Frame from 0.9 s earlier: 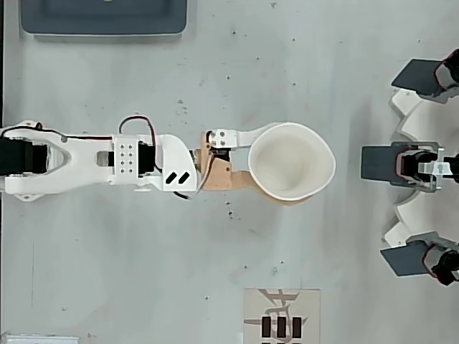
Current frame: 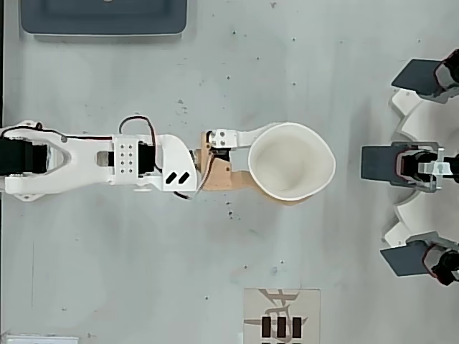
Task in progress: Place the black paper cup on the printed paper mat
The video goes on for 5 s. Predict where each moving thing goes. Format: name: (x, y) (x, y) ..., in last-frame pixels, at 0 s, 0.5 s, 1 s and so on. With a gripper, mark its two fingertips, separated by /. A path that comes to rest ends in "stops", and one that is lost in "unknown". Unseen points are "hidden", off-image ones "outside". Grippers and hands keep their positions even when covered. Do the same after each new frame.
black paper cup: (290, 162) (290, 162) (285, 162) (259, 162) (234, 169) (223, 198) (231, 242) (239, 286) (253, 317) (269, 334) (282, 341)
gripper: (289, 166)/(289, 163) (289, 166)/(289, 163) (285, 166)/(285, 163) (256, 166)/(256, 162) (232, 172)/(233, 168) (220, 207)/(220, 203) (215, 260)/(217, 257) (236, 293)/(238, 289) (255, 320)/(257, 317) outside outside

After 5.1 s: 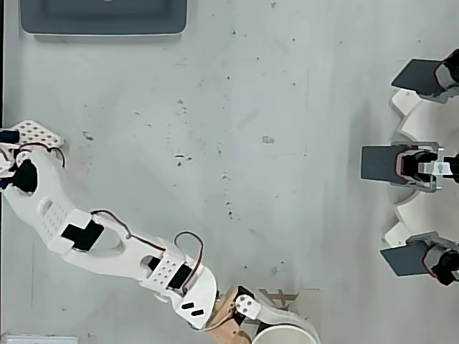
gripper: outside outside outside/(305, 338) outside/(297, 317) outside/(277, 312) (211, 332)/(253, 281) (221, 264)/(243, 207) (235, 174)/(236, 123) (251, 170)/(252, 127) (285, 171)/(286, 135) (296, 171)/(296, 159)

